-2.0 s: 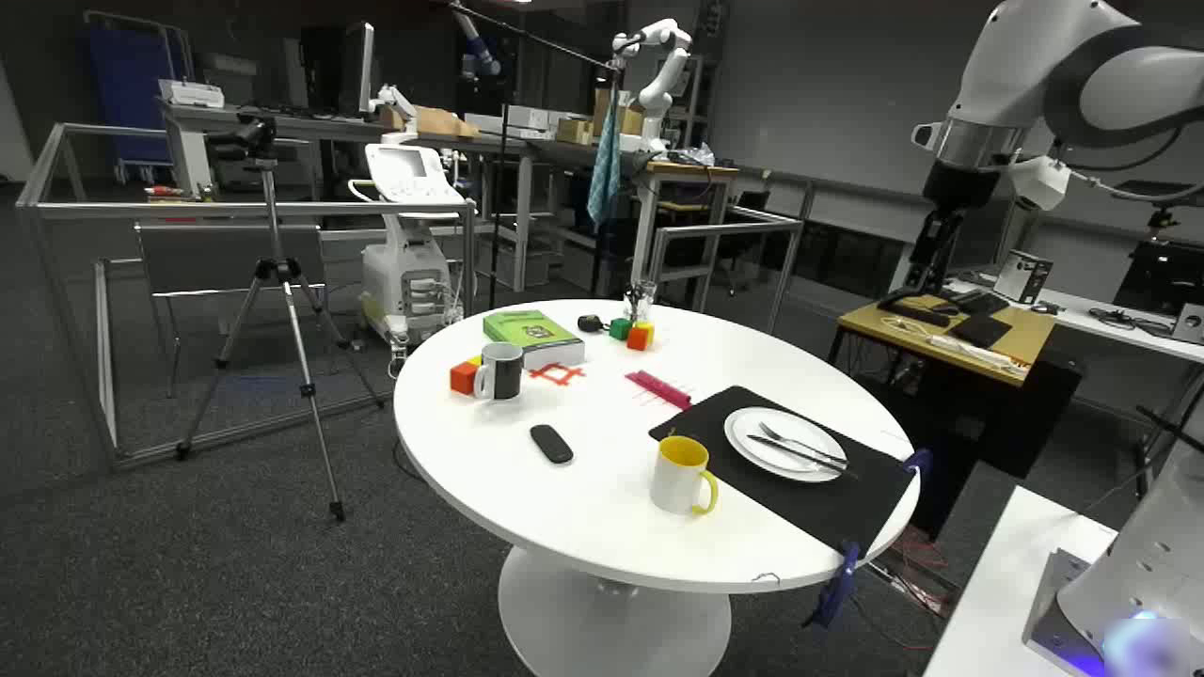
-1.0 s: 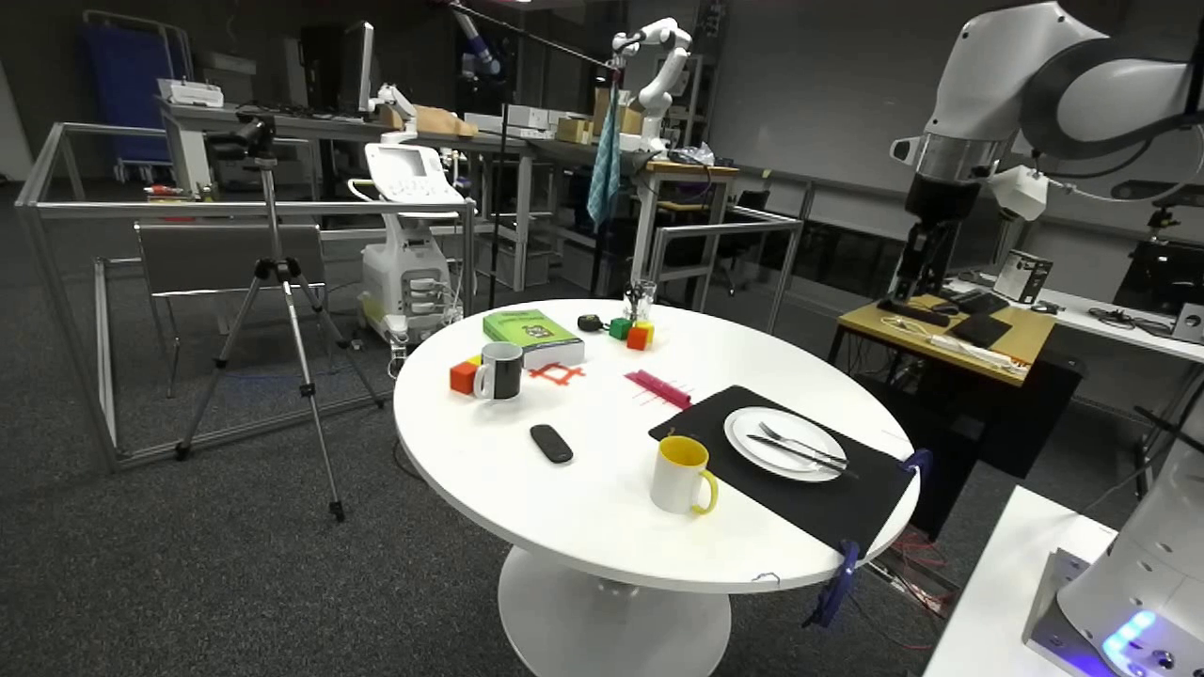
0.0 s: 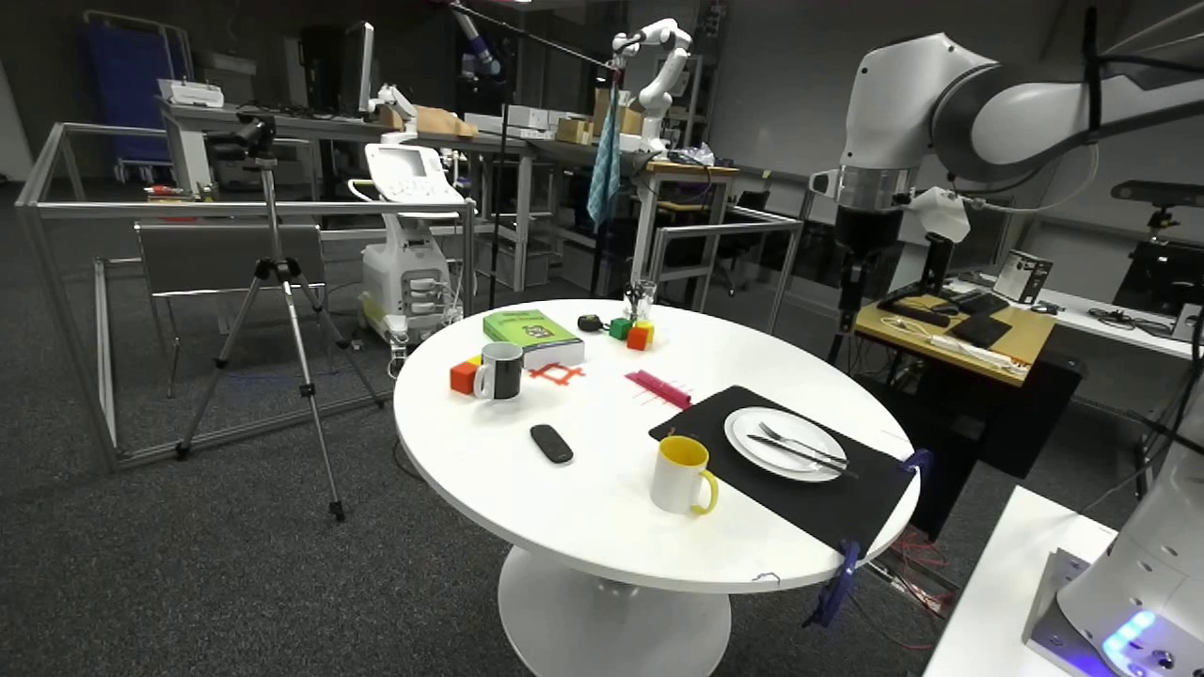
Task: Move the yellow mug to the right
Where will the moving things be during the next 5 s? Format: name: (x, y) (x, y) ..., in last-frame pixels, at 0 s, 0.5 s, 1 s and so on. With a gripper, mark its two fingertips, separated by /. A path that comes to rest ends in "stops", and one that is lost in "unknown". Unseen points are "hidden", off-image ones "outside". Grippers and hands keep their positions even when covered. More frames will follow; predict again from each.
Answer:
gripper: (849, 306)/(842, 332) (826, 327)/(819, 354) (810, 361)/(802, 390) (813, 367)/(801, 395) (820, 414)/(787, 435) (789, 436)/(751, 454) (779, 450)/(746, 476) (778, 448)/(744, 475) (772, 460)/(738, 490) (753, 461)/(717, 489) (739, 459)/(702, 484)

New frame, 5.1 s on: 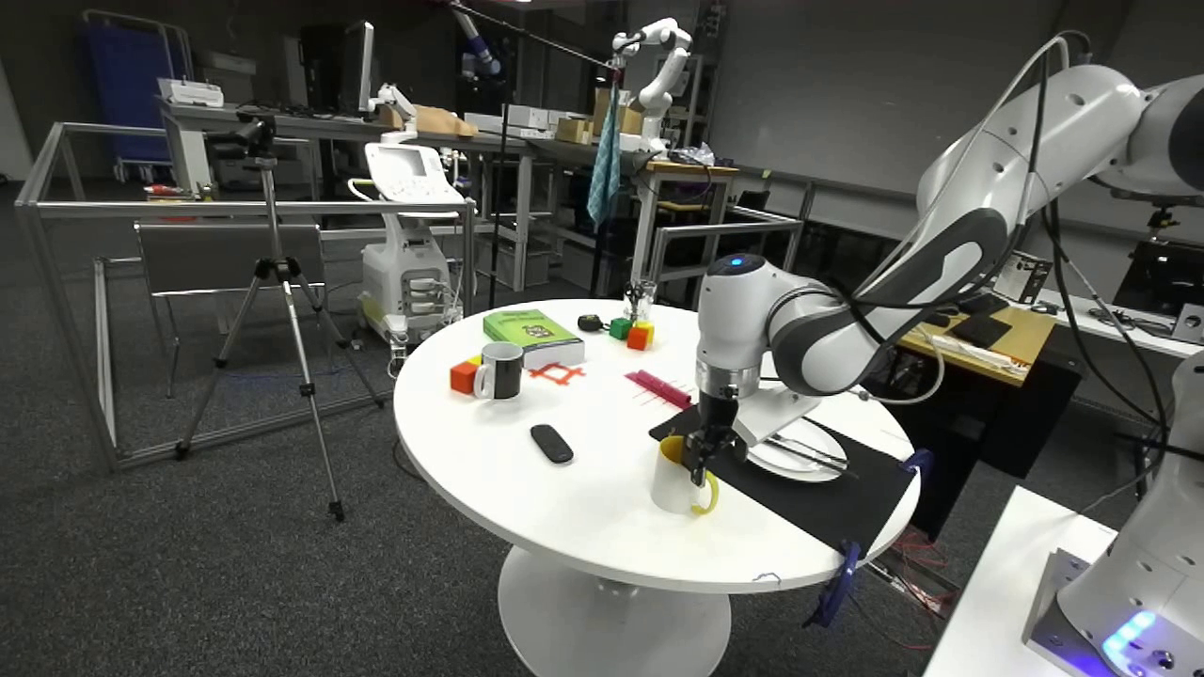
white and yellow mug: (683, 476) (683, 476) (683, 476) (683, 476) (680, 477) (679, 472) (680, 462) (684, 439) (696, 422) (707, 410) (707, 410)
gripper: (736, 459)/(698, 483) (730, 466)/(692, 489) (730, 470)/(694, 491) (720, 484)/(705, 493) (716, 488)/(709, 492) (716, 487)/(709, 491) (715, 472)/(707, 476) (716, 450)/(709, 454) (736, 427)/(729, 430) (745, 421)/(738, 425) (745, 421)/(738, 425)

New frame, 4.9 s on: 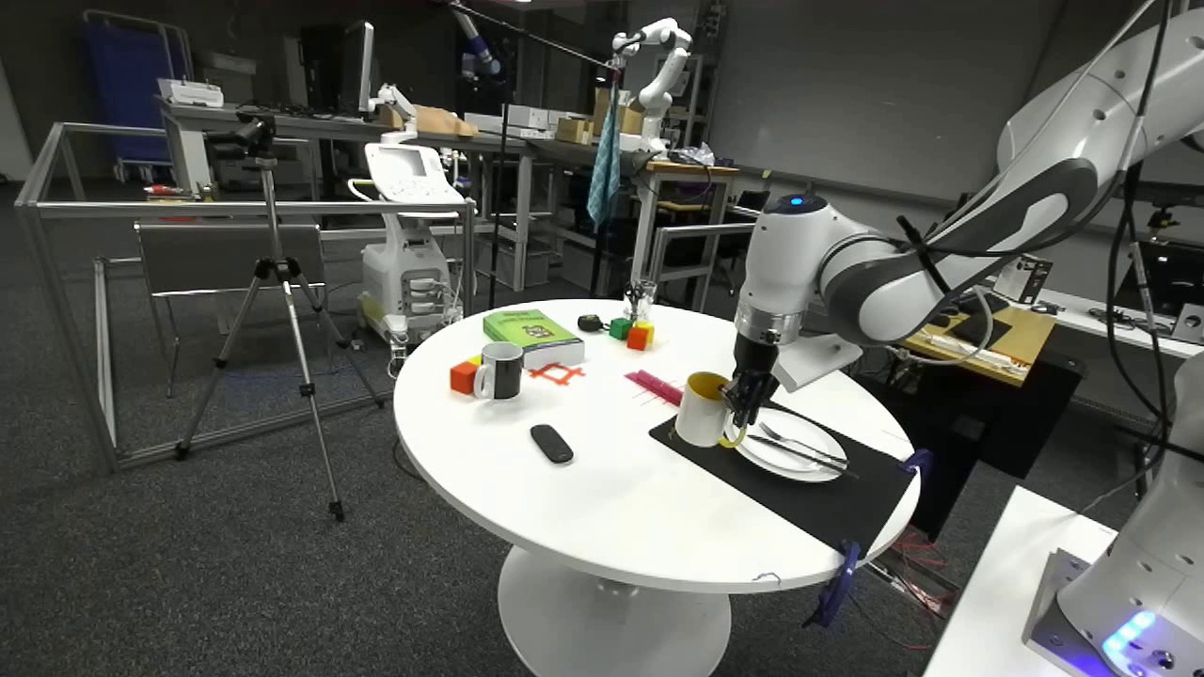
white and yellow mug: (707, 410) (707, 410) (710, 410) (713, 410) (718, 409) (738, 401) (759, 394) (781, 389) (808, 394) (832, 394) (847, 391)
gripper: (745, 421)/(738, 425) (745, 421)/(738, 425) (745, 421)/(738, 425) (747, 425)/(740, 429) (752, 419)/(745, 423) (766, 411)/(759, 414) (786, 404)/(779, 406) (813, 403)/(806, 405) (844, 408)/(837, 410) (870, 406)/(864, 408) (885, 400)/(879, 402)

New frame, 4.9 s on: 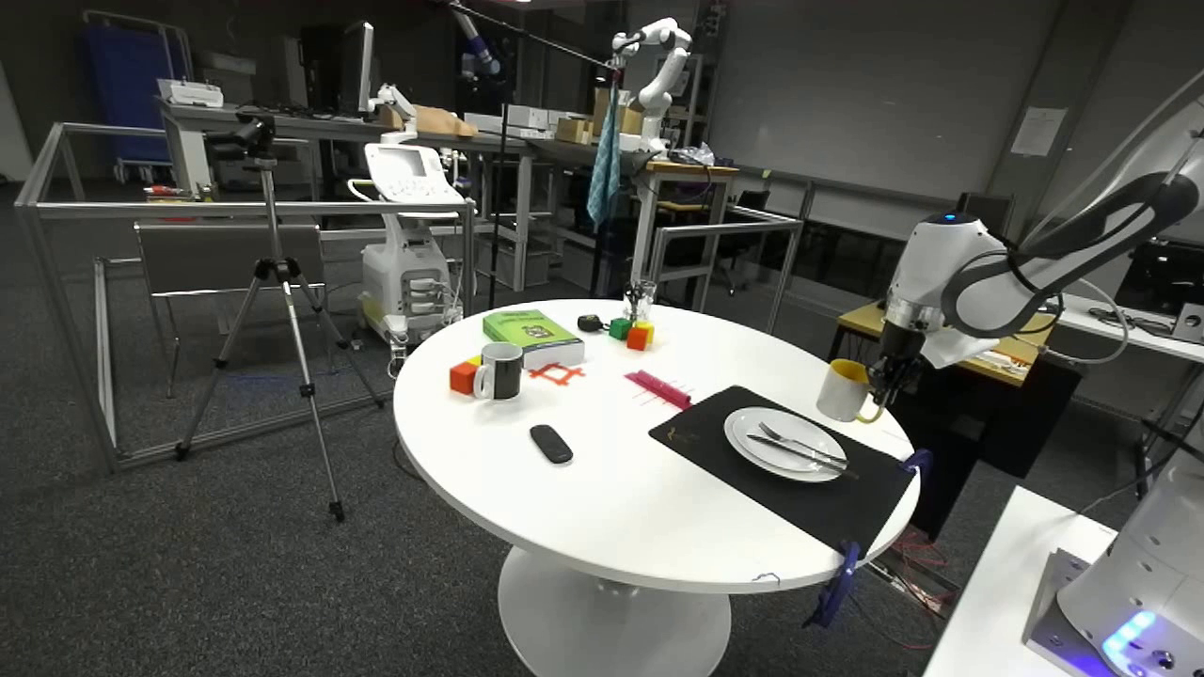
white and yellow mug: (847, 391) (847, 391) (847, 391) (848, 391) (858, 376) (849, 371) (835, 372) (821, 374) (807, 376) stops
gripper: (883, 401)/(877, 403) (883, 394)/(877, 397) (882, 394)/(877, 397) (884, 400)/(878, 403) (891, 387)/(885, 389) (882, 380)/(876, 382) (865, 379)/(859, 381) (850, 382)/(845, 384) (838, 383)/(833, 385) stops

